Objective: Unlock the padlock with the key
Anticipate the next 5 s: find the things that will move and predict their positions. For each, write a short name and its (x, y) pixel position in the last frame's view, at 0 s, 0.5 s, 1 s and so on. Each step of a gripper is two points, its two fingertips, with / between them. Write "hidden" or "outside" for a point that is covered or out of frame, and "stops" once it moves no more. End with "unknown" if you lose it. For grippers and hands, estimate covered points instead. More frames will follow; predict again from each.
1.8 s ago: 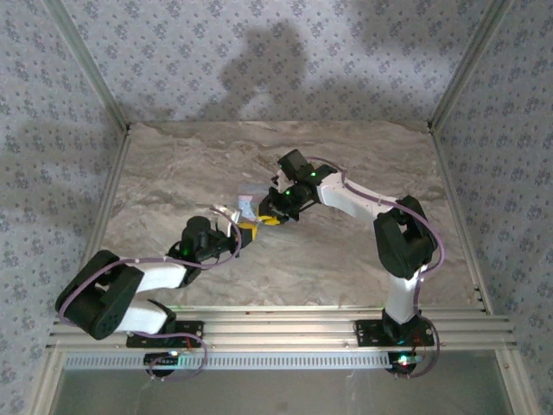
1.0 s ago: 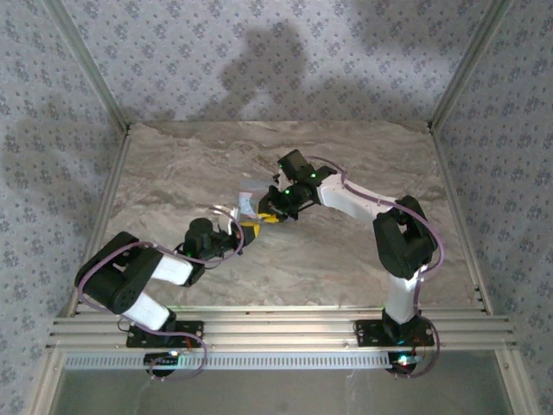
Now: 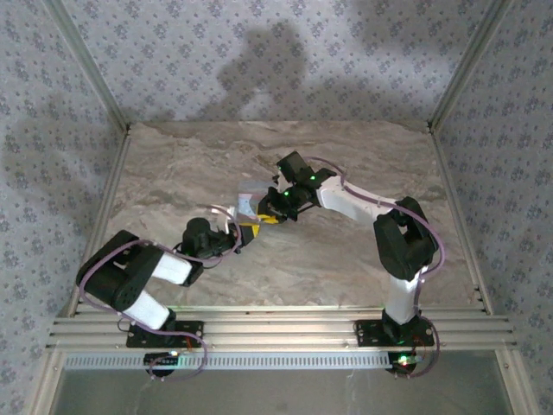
small silver key: (258, 223) (258, 222) (258, 222) (250, 226) (236, 230) (236, 223) (256, 209) (263, 207) (264, 208) (265, 210) (262, 205)
robot's left gripper: (256, 226)/(257, 226) (256, 225)/(257, 225) (255, 223)/(255, 223) (251, 227)/(251, 227) (228, 229)/(228, 230) (228, 220)/(228, 220) (258, 212)/(258, 212) (261, 210)/(261, 210) (261, 208)/(261, 209) (260, 209)/(263, 211) (236, 204)/(246, 211)
robot's right gripper: (259, 217)/(263, 219) (259, 217)/(262, 219) (260, 218)/(264, 220) (264, 216)/(268, 217) (260, 217)/(275, 221) (264, 193)/(277, 198) (261, 201)/(273, 208) (261, 199)/(267, 204) (259, 199)/(266, 206) (261, 200)/(261, 200) (257, 191)/(257, 191)

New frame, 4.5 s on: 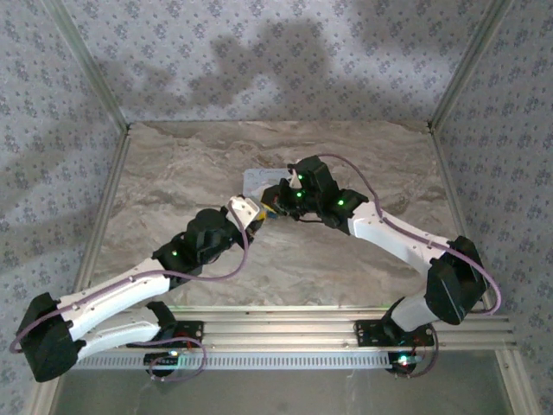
small silver key: (265, 210) (262, 205) (258, 200) (254, 195) (253, 195) (252, 195) (251, 195) (242, 213) (232, 235) (230, 243) (229, 242)
robot's left gripper: (260, 209)/(263, 212) (236, 204)/(246, 211) (251, 202)/(253, 208) (252, 196)/(253, 201) (253, 197)/(253, 201) (255, 199)/(255, 200) (254, 200)/(254, 200) (238, 220)/(238, 220) (228, 242)/(229, 242) (227, 246)/(228, 246) (226, 247)/(226, 247)
robot's right gripper: (261, 200)/(261, 200) (257, 191)/(257, 191) (254, 187)/(254, 187) (250, 183)/(250, 183) (247, 184)/(247, 184) (246, 186)/(246, 186) (245, 189)/(249, 183) (273, 182)/(285, 181) (267, 220)/(281, 218) (265, 210)/(278, 210) (269, 212)/(282, 213)

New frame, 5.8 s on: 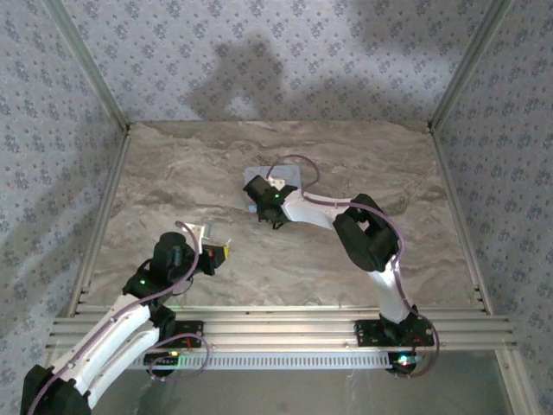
light blue tin box: (273, 188) (270, 196) (263, 204) (260, 203) (259, 203) (259, 203) (259, 203) (260, 203) (261, 205) (259, 208) (261, 211)
small blue padlock: hidden (269, 217) (260, 223) (257, 219) (256, 218) (255, 218) (254, 218) (255, 218) (257, 222) (257, 232) (258, 239)
small silver key: (229, 242) (239, 239) (249, 236) (252, 228) (251, 226) (250, 225) (250, 223) (250, 223) (253, 225) (254, 236) (255, 243)
robot's left gripper: (226, 249)/(226, 249) (237, 245)/(237, 245) (246, 241)/(247, 241) (249, 235)/(249, 235) (248, 229)/(248, 229) (246, 227)/(246, 227) (246, 228)/(247, 228) (248, 228)/(248, 228) (252, 228)/(253, 228) (255, 243)/(255, 243) (254, 247)/(254, 247)
robot's right gripper: (272, 211)/(275, 211) (268, 217)/(271, 218) (258, 221)/(261, 222) (255, 217)/(257, 218) (254, 216)/(257, 217) (254, 215)/(256, 217) (253, 216)/(256, 217) (252, 217)/(255, 218) (255, 218)/(257, 220) (257, 232)/(260, 233) (254, 235)/(267, 240)

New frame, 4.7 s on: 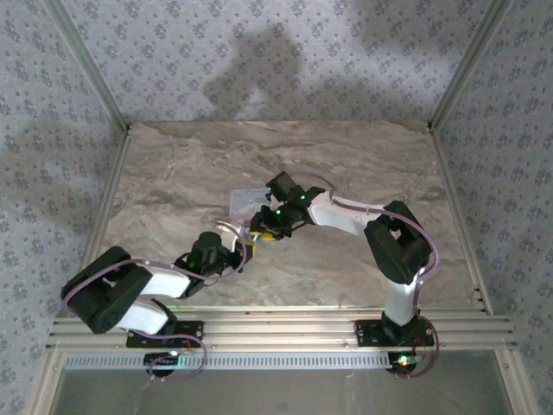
light blue tin box: (258, 210) (264, 212) (263, 212) (263, 211) (262, 210) (261, 208) (261, 207) (264, 205) (266, 203) stops
small blue padlock: (257, 237) (259, 241) (258, 242) (256, 242) (253, 237) (250, 232) (248, 227) (254, 227) (260, 226) hidden hidden
small silver key: (254, 241) (256, 245) (254, 246) (251, 245) (247, 240) (243, 234) (241, 230) (246, 232) (252, 232) hidden hidden
robot's left gripper: (254, 245)/(254, 245) (254, 248)/(254, 248) (253, 249)/(254, 250) (252, 249)/(252, 250) (250, 249)/(250, 249) (236, 240)/(245, 242) (234, 246)/(241, 246) (232, 239)/(240, 238) (234, 234)/(242, 234) stops
robot's right gripper: (253, 232)/(261, 236) (259, 238)/(273, 244) (254, 235)/(267, 243) (251, 233)/(261, 239) (255, 236)/(257, 237) (253, 234)/(255, 235) (255, 234)/(255, 234) (263, 237)/(268, 239) (292, 220)/(298, 223) (259, 232)/(274, 236) (257, 228)/(272, 233)

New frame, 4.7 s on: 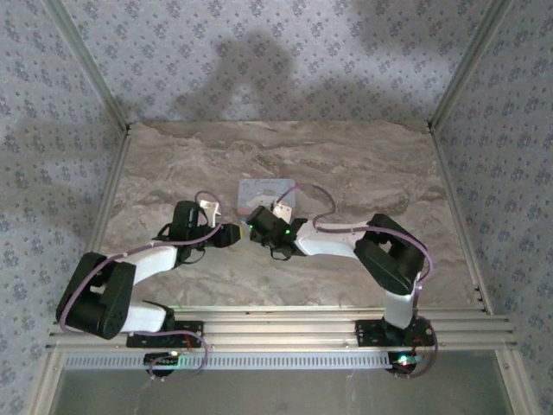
robot's left gripper: (234, 231)/(242, 231) (234, 230)/(242, 230) (234, 232)/(242, 232) (234, 233)/(242, 233) (233, 233)/(241, 234) (236, 236)/(242, 236) (244, 238)/(249, 237) (246, 236)/(250, 234) (248, 230)/(251, 229) stops
robot's right gripper: (258, 231)/(274, 236) (254, 224)/(269, 230) (258, 222)/(270, 228) (263, 221)/(269, 223) (257, 220)/(263, 222) (255, 226)/(260, 228) (251, 222)/(255, 225) stops

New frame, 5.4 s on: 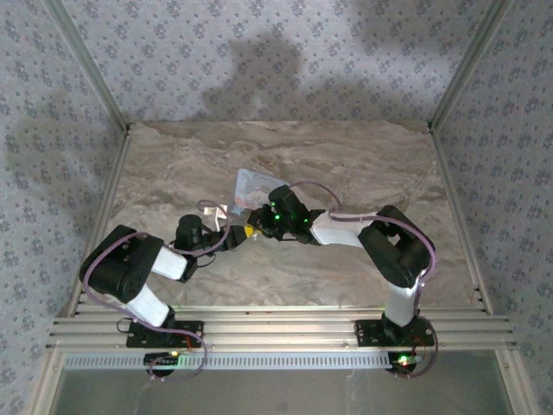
light blue tin box: (263, 197) (260, 201) (251, 207) (250, 207) (246, 210) (242, 209) (239, 210) (238, 212) (239, 212) (247, 211) (255, 210)
small blue padlock: hidden (256, 230) (251, 239) (248, 238) (243, 240) (240, 240) (238, 240) (236, 241) (238, 240) (254, 233) (269, 227)
small silver key: (255, 235) (255, 234) (248, 243) (246, 244) (240, 246) (237, 246) (235, 245) (234, 245) (237, 244) (253, 239) (270, 234)
robot's left gripper: (251, 230)/(251, 230) (254, 236)/(255, 236) (248, 243)/(248, 243) (245, 243)/(245, 243) (239, 246)/(239, 246) (237, 245)/(237, 245) (232, 246)/(232, 246) (232, 245)/(232, 246) (231, 245)/(231, 246) (230, 246)/(234, 248) (224, 235)/(236, 239)
robot's right gripper: (249, 222)/(252, 226) (252, 228)/(256, 231) (247, 232)/(257, 238) (246, 231)/(258, 239) (243, 229)/(256, 237) (241, 232)/(253, 239) (236, 233)/(248, 240) (231, 232)/(243, 238) (234, 240)/(237, 241) (237, 241)/(237, 241) (277, 231)/(277, 231)

